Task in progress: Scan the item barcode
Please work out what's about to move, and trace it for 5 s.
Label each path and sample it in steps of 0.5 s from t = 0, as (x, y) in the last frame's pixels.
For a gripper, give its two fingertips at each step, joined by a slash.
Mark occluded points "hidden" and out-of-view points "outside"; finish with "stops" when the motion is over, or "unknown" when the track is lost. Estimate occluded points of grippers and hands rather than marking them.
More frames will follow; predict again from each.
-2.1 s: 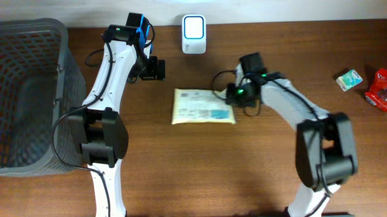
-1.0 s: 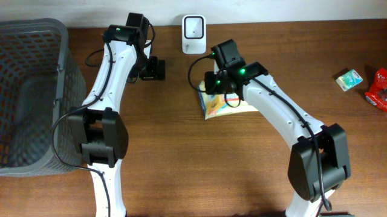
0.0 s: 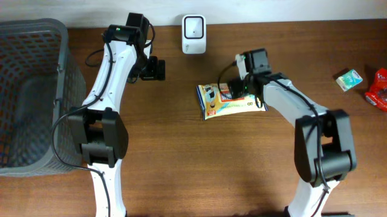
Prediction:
yellow snack bag: (232, 100) (230, 126) (227, 126) (228, 114) (227, 104) (218, 91) (217, 70) (208, 47) (227, 35) (323, 56) (355, 89)
right gripper: (230, 96)/(232, 88) (230, 123)/(228, 113) (222, 134)/(221, 122) (222, 121)/(220, 110) (227, 111)/(224, 103) (218, 100)/(219, 94) (215, 79)/(218, 74) (206, 60)/(208, 54) (225, 47)/(226, 39) (322, 50)/(326, 47) (350, 90)/(357, 91)

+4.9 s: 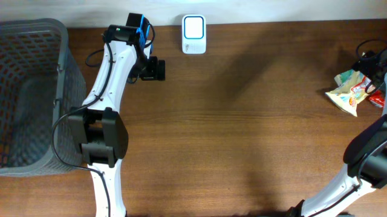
left gripper: (162, 61)/(162, 78) (162, 61)/(162, 78) (162, 61)/(162, 78) (162, 61)/(162, 78) (162, 61)/(162, 78) (162, 61)/(162, 78) (162, 61)/(162, 78) (162, 61)/(162, 78) (162, 61)/(162, 78) (162, 63)/(162, 80) (142, 91)/(164, 103)
right gripper: (358, 72)/(365, 78) (327, 139)/(334, 125) (306, 176)/(314, 153) (271, 142)/(305, 140) (263, 133)/(296, 124) (262, 134)/(295, 126) (265, 132)/(299, 127) (269, 131)/(304, 128) stops

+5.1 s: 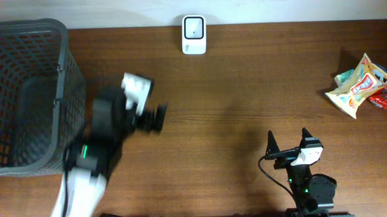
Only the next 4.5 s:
left gripper: (138, 96)/(164, 107) (122, 131)/(157, 144) (112, 130)/(148, 137) (100, 134)/(137, 135) (91, 136)/(128, 134) stops

